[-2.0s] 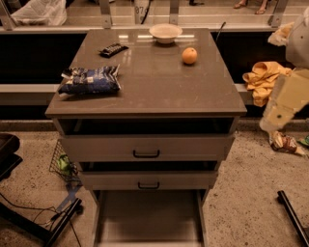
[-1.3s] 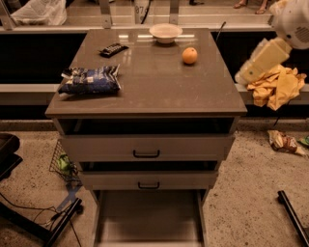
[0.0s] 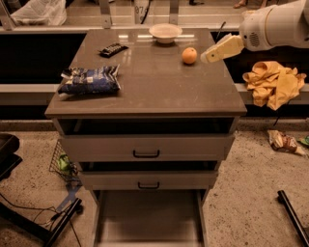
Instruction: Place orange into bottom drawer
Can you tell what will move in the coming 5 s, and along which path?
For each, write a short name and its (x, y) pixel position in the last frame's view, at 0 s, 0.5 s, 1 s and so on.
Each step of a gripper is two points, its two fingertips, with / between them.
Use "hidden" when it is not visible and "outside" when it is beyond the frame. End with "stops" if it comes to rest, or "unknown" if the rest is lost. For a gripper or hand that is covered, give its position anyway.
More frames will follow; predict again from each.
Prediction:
orange: (189, 55) (189, 55) (189, 55) (189, 55) (189, 55) (189, 55) (188, 55) (195, 38) (218, 24) (239, 14) hidden
robot gripper with yellow fingers: (203, 61)/(202, 56) (189, 64)/(189, 59) (181, 66)/(185, 59) (175, 66)/(184, 55) (176, 62)/(185, 53) (179, 59)/(184, 52) (178, 58)/(184, 52) (185, 44)/(190, 36) (206, 30)/(213, 21) (237, 17)/(246, 9) (273, 1)/(285, 0)

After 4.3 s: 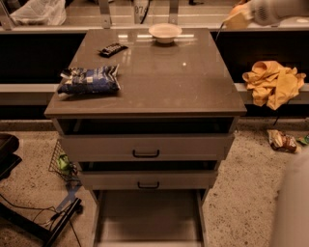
orange: (239, 14) hidden hidden (279, 111) (277, 138) (258, 170) (234, 199) (211, 215) (201, 217) (188, 218) (159, 220)
robot gripper with yellow fingers: (225, 22)/(234, 12) (261, 7)/(272, 3) (268, 55)/(279, 47) (263, 117)/(272, 103) (261, 142)/(268, 129) (243, 174)/(250, 161) (222, 204)/(227, 190) (200, 221)/(204, 206) (191, 223)/(195, 208) (178, 223)/(182, 209) (150, 225)/(154, 211)

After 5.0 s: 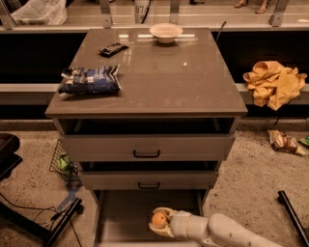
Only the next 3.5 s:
orange: (159, 220) (145, 222) (140, 222) (138, 224) (135, 226) (134, 227) (134, 227) (135, 231)
robot gripper with yellow fingers: (150, 225)/(154, 211) (137, 227)/(140, 214) (132, 228)/(135, 215) (130, 229)/(134, 216) (127, 232)/(130, 219) (127, 233)/(130, 220) (126, 233)/(129, 220) (125, 240)/(132, 214)

